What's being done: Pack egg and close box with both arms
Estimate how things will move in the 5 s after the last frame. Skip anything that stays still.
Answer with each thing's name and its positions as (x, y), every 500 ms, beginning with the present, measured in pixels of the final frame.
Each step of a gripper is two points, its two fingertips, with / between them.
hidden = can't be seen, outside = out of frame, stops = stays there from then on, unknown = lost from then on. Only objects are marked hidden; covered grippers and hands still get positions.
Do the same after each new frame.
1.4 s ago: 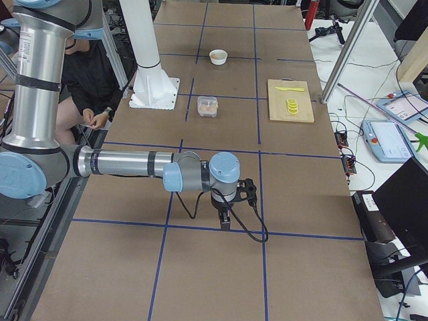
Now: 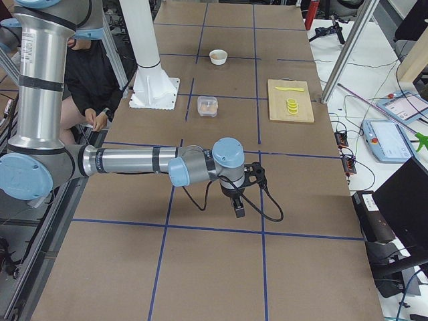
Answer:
robot's left gripper: outside outside (250, 1)/(240, 4) (242, 18)/(231, 21) (232, 35)/(222, 37) (223, 47)/(215, 48) (220, 53)/(212, 54) (219, 55)/(211, 56) stops
robot's right gripper: (231, 192)/(238, 213) (237, 188)/(245, 209) (238, 187)/(246, 208) (237, 188)/(245, 209) stops

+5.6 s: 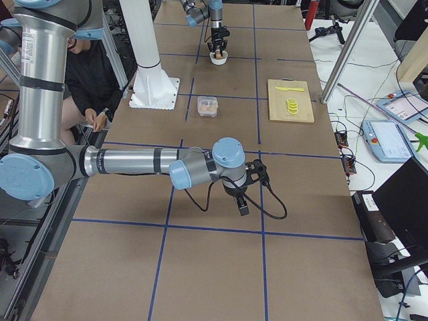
brown egg: (219, 55) (224, 51) (228, 47) (233, 47) (232, 56) (222, 74) (212, 92) (210, 99) (210, 101) stops
robot's left gripper: (220, 58)/(213, 59) (221, 56)/(215, 57) (230, 50)/(224, 51) (238, 49)/(230, 50) (226, 72)/(219, 74) (214, 94)/(206, 95) (213, 99)/(205, 101) (215, 97)/(204, 100) (219, 94)/(207, 97) (238, 81)/(225, 84) (259, 42)/(247, 48)

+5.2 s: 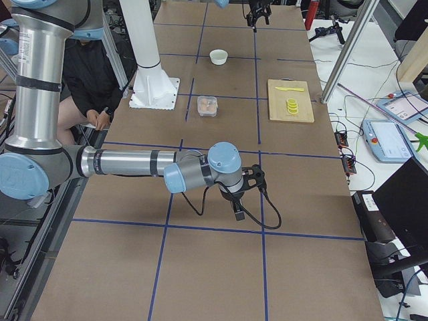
robot's left gripper: (267, 24)/(255, 31) (266, 0)/(258, 9) outside/(247, 3) outside stops
robot's right gripper: (234, 193)/(240, 215) (233, 195)/(239, 217) (233, 195)/(239, 217) (234, 194)/(239, 216) (235, 188)/(237, 201) (231, 168)/(231, 176) (223, 146)/(222, 149) (217, 127)/(217, 127) (214, 110)/(214, 110) (211, 102)/(211, 102) (213, 106)/(213, 106)

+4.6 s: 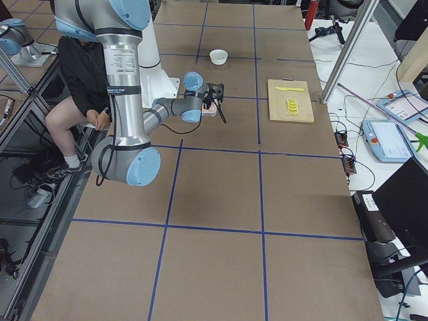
robot's right gripper: (211, 102)/(211, 102) (216, 110)/(216, 110) (226, 131)/(225, 145) (231, 173)/(234, 191) (221, 198)/(225, 220) (209, 205)/(210, 228) stops

